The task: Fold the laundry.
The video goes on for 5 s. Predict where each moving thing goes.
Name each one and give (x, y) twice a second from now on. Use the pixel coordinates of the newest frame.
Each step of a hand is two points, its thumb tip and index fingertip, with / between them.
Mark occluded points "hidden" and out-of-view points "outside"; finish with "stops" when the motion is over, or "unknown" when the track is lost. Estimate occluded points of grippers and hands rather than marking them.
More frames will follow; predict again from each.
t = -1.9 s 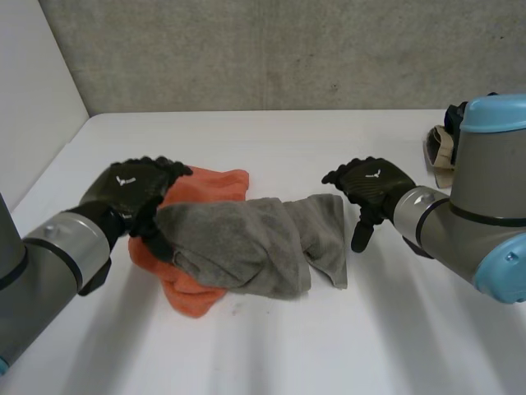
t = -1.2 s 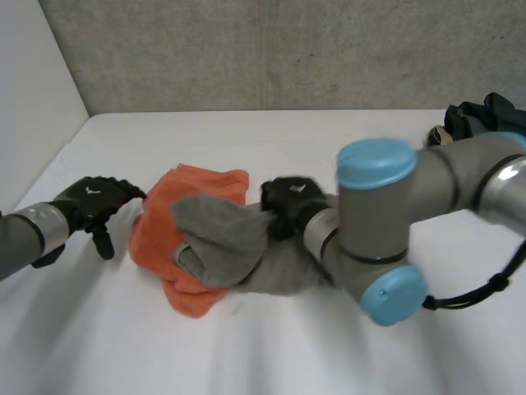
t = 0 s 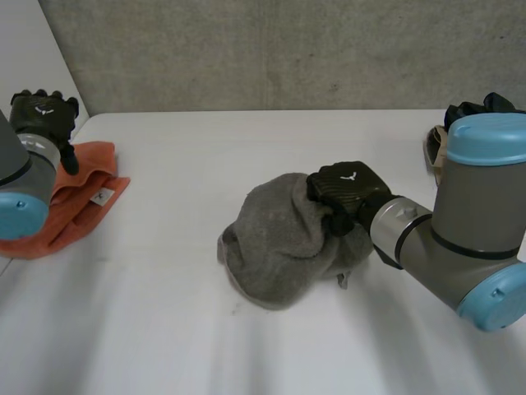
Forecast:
grey towel: (290, 240) (276, 244) (270, 245) (280, 231) (282, 210) (276, 201) (274, 197) (279, 199) (287, 195) (292, 194) (292, 201)
left robot hand: (73, 170)/(76, 105) (147, 212)/(153, 140) (209, 261)/(215, 199) (200, 234)/(208, 205) (147, 192)/(151, 171) (144, 196)/(153, 170) (147, 215)/(163, 172) (169, 240)/(187, 191) (190, 230)/(201, 207) (190, 218)/(201, 200) (202, 228)/(213, 208)
right robot hand: (330, 226)/(311, 197) (351, 232)/(326, 179) (350, 241)/(328, 184) (374, 192)/(362, 173) (418, 148)/(404, 131) (399, 179)/(386, 162) (388, 191)/(376, 175) (394, 174)/(381, 157) (406, 153)/(390, 136) (416, 153)/(398, 135) (418, 179)/(402, 163)

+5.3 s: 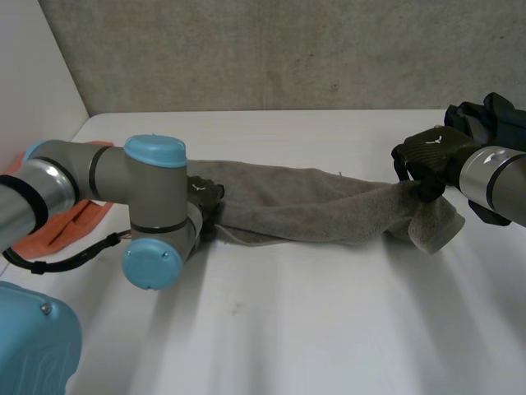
grey towel: (292, 206) (293, 203) (278, 155) (259, 38) (265, 106) (267, 201) (265, 204) (262, 203) (262, 205) (263, 229) (254, 113)
left robot hand: (210, 235)/(219, 212) (166, 220)/(178, 200) (111, 196)/(125, 172) (51, 14)/(58, 2) (81, 123)/(89, 108) (110, 231)/(119, 213) (109, 224)/(117, 207) (107, 221)/(114, 205) (105, 236)/(114, 220) (95, 246)/(111, 228) outside
right robot hand: (419, 194)/(404, 180) (434, 191)/(416, 175) (442, 123)/(427, 104) (427, 20)/(418, 3) (408, 119)/(397, 105) (400, 226)/(386, 209) (434, 248)/(405, 218) (423, 269)/(379, 236) (419, 243)/(393, 225) (437, 235)/(416, 217) outside

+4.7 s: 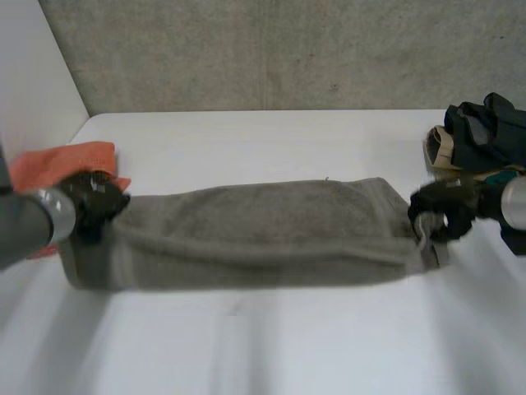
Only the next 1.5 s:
grey towel: (259, 239) (251, 29) (267, 147) (284, 266)
left robot hand: (94, 237)/(113, 219) outside outside (96, 329)/(114, 311)
right robot hand: (436, 236)/(414, 218) outside outside (482, 270)/(464, 261)

